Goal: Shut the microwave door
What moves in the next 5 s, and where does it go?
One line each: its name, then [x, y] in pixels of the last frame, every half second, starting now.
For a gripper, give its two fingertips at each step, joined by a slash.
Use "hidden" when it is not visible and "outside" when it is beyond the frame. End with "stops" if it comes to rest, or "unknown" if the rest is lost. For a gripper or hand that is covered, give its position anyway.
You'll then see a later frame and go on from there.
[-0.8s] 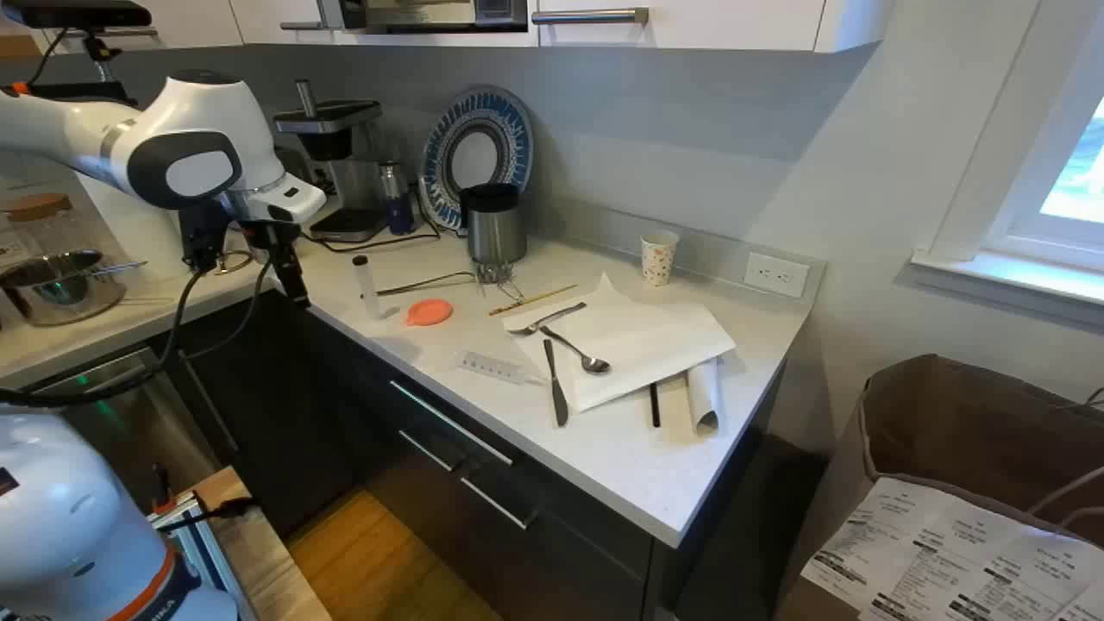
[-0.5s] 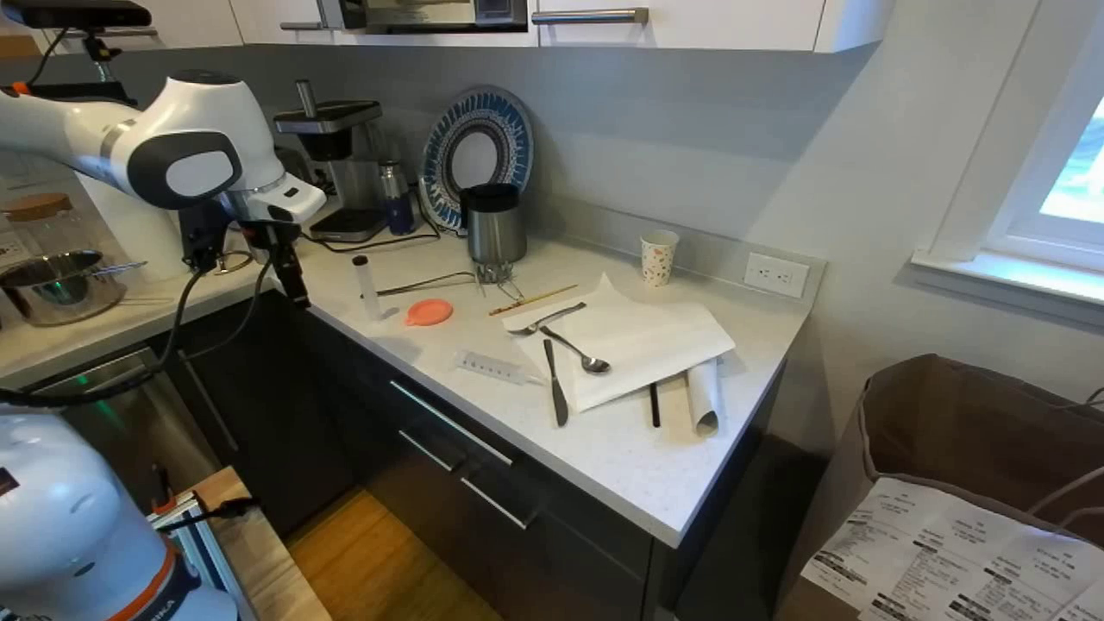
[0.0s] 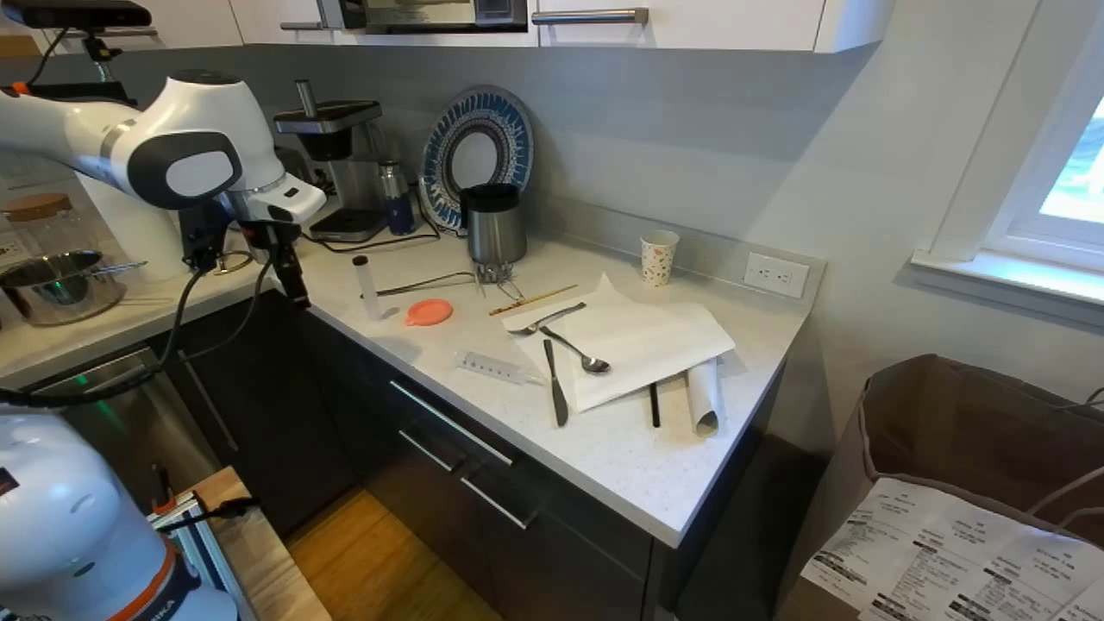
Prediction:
microwave door: [342, 9] [342, 9] [342, 9] [342, 9] [342, 9] [342, 9] [342, 9] [342, 9] [345, 9] [357, 9] [374, 8]
gripper: [306, 307]/[294, 277] [306, 272]/[288, 248] [288, 197]/[259, 189] [265, 105]/[234, 114] [250, 52]/[222, 71] [247, 24]/[221, 44] outside outside outside outside outside

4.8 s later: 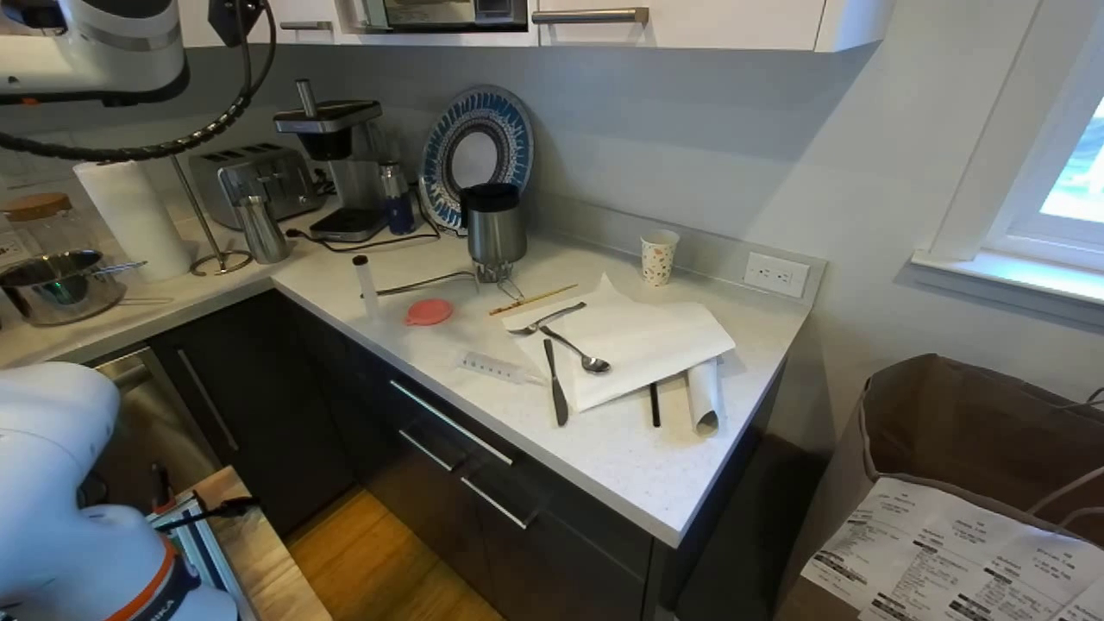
microwave door: [367, 9] [385, 8] [402, 7] [412, 7] [419, 7] [426, 7] stops
gripper: outside outside outside outside outside outside outside outside outside outside [407, 24]/[406, 24]

